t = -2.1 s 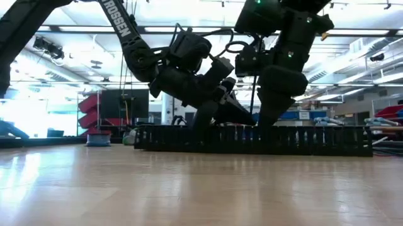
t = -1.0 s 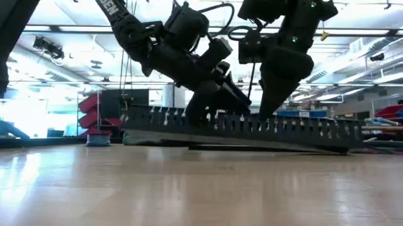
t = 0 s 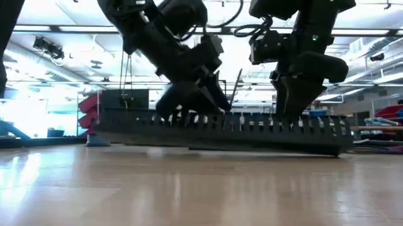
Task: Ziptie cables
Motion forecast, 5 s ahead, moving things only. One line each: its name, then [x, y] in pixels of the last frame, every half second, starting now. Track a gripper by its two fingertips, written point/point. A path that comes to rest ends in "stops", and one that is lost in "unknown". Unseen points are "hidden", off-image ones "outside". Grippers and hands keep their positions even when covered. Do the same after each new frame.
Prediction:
black slotted cable duct: [224, 132] [230, 141] stops
black zip tie: [232, 100] [228, 110] [229, 99] [229, 96] [229, 97] [229, 99] [229, 101] [229, 102] [225, 83] [224, 79] [225, 79]
bundle of coloured cables: [255, 138] [259, 146] stops
left gripper: [223, 116]/[230, 110] [219, 116]/[224, 105] [203, 90]/[207, 83] [177, 83]/[179, 81] [183, 92]/[185, 90] [188, 101]/[190, 98] [195, 110]/[198, 107] [212, 122]/[214, 118] [213, 124]/[216, 121] [212, 126]/[215, 123] [212, 127]/[214, 125]
right gripper: [286, 124]/[277, 120] [271, 119]/[261, 116] [267, 108]/[258, 105] [242, 87]/[243, 81] [236, 99]/[236, 91] [230, 111]/[228, 101] [225, 120]/[221, 111] [220, 122]/[219, 119] stops

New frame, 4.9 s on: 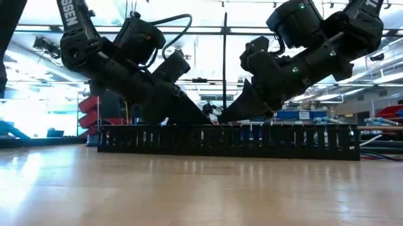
black zip tie: [224, 78] [227, 80] [227, 82] [227, 84] [226, 83] [227, 83] [230, 85] [230, 81] [228, 106] [227, 124] [222, 116]
right gripper: [220, 122]/[218, 119] [224, 125]/[222, 121] [225, 125]/[223, 122] [227, 127]/[225, 123] [224, 123]/[222, 119] [225, 123]/[223, 119] [229, 126]/[227, 122] [229, 126]/[227, 122] [227, 127]/[225, 123] [226, 126]/[224, 123] [223, 119]/[221, 115]

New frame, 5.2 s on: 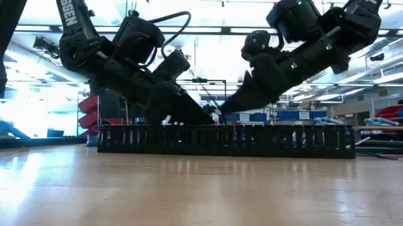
black slotted cable duct: [226, 141] [225, 140] [225, 140] [225, 140] [225, 140] [225, 140] [224, 140] [223, 140] [221, 140] [237, 141] [237, 141]
black zip tie: [219, 110] [223, 121] [223, 121] [223, 121] [223, 121] [222, 124] [222, 126] [222, 126] [222, 127] [234, 127] [233, 126]
bundle of coloured cables: [255, 145] [253, 145] [253, 145] [253, 145] [253, 145] [253, 145] [253, 145] [252, 145] [251, 145] [266, 146] [266, 146]
left gripper: [213, 126]/[216, 123] [212, 125]/[214, 122] [212, 125]/[215, 122] [210, 108]/[212, 105] [202, 112]/[204, 108] [199, 116]/[201, 112] stops
right gripper: [220, 114]/[219, 110] [224, 101]/[222, 98] [224, 115]/[221, 111] [225, 118]/[222, 114] [225, 119]/[222, 115] [217, 124]/[215, 121] [219, 126]/[216, 122] [220, 126]/[217, 122] [214, 128]/[212, 125] [231, 128]/[227, 124] [230, 103]/[226, 100]

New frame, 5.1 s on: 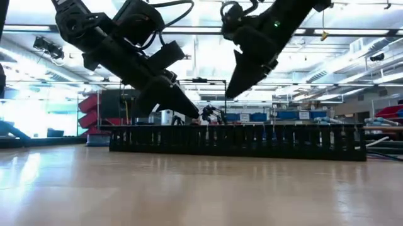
black slotted cable duct: [237, 141] [237, 141] [237, 141] [251, 141] [258, 142] stops
black zip tie: [233, 126] [233, 126] [233, 126] [242, 122] [244, 119] [243, 117] [242, 116] [242, 117] [243, 121] [244, 124] [244, 124]
bundle of coloured cables: [266, 146] [266, 146] [266, 146] [276, 146] [280, 146] stops
left gripper: [197, 119]/[199, 114] [198, 117]/[200, 113] [199, 117]/[201, 112] [199, 117]/[201, 112] [201, 116]/[203, 112] [201, 116]/[203, 111] [201, 116]/[203, 111] [201, 114]/[203, 110] [199, 111]/[202, 107] [198, 109]/[200, 105] [185, 107]/[188, 104]
right gripper: [230, 99]/[225, 95] [229, 116]/[226, 113] [228, 126]/[224, 123] [222, 125]/[219, 121] [227, 114]/[223, 111] [222, 65]/[218, 62] [227, 61]/[222, 56] [238, 84]/[233, 79] [244, 96]/[240, 92] [251, 108]/[247, 105] [260, 107]/[256, 104]

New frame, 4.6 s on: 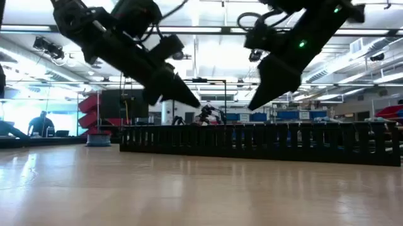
black slotted cable duct: [259, 142] [259, 142] [259, 142] [259, 142] [259, 142] [259, 142] [259, 142] [259, 142] [258, 142] [237, 141] [212, 141]
black zip tie: [244, 124] [244, 124] [244, 124] [244, 124] [244, 124] [244, 124] [244, 124] [243, 124] [243, 124] [228, 126] [210, 127]
bundle of coloured cables: [281, 146] [281, 146] [281, 146] [281, 146] [281, 146] [281, 146] [281, 146] [281, 146] [280, 146] [261, 145] [240, 144]
left gripper: [198, 108]/[200, 104] [182, 107]/[185, 104] [167, 107]/[170, 103] [152, 106]/[155, 103] [151, 106]/[155, 103] [150, 108]/[153, 104] [142, 115]/[146, 111] [137, 125]/[144, 119] [138, 140]/[148, 131] [128, 141]/[137, 134] [105, 144]/[117, 134]
right gripper: [252, 110]/[248, 107] [262, 106]/[259, 103] [272, 102]/[269, 99] [283, 98]/[280, 95] [282, 97]/[279, 91] [281, 99]/[278, 93] [279, 112]/[276, 107] [268, 107]/[265, 101] [264, 101]/[261, 94] [265, 100]/[262, 93] [280, 114]/[278, 109]

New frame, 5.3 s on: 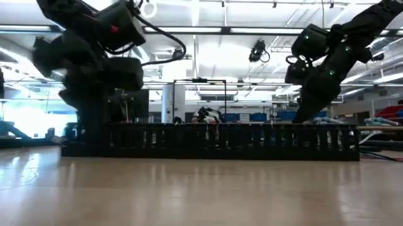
black slotted cable duct: [210, 141] [220, 141] stops
black zip tie: [208, 127] [219, 127] stops
bundle of coloured cables: [241, 145] [250, 145] stops
left gripper: [96, 147]/[112, 134] [166, 98]/[168, 80] [184, 87]/[187, 84] [184, 91]/[187, 89] [186, 90]/[189, 88] [186, 91]/[189, 89] [189, 89]/[192, 84] [190, 89]/[195, 80] [191, 87]/[197, 78] [193, 85]/[199, 76] [196, 83]/[201, 73]
right gripper: [294, 126]/[292, 122] [287, 126]/[285, 123] [290, 142]/[286, 139] [276, 130]/[273, 127] [273, 141]/[268, 137] [264, 125]/[262, 122] [257, 120]/[255, 117] [251, 114]/[248, 111] [247, 109]/[245, 106] [249, 111]/[246, 108] [254, 117]/[251, 115]

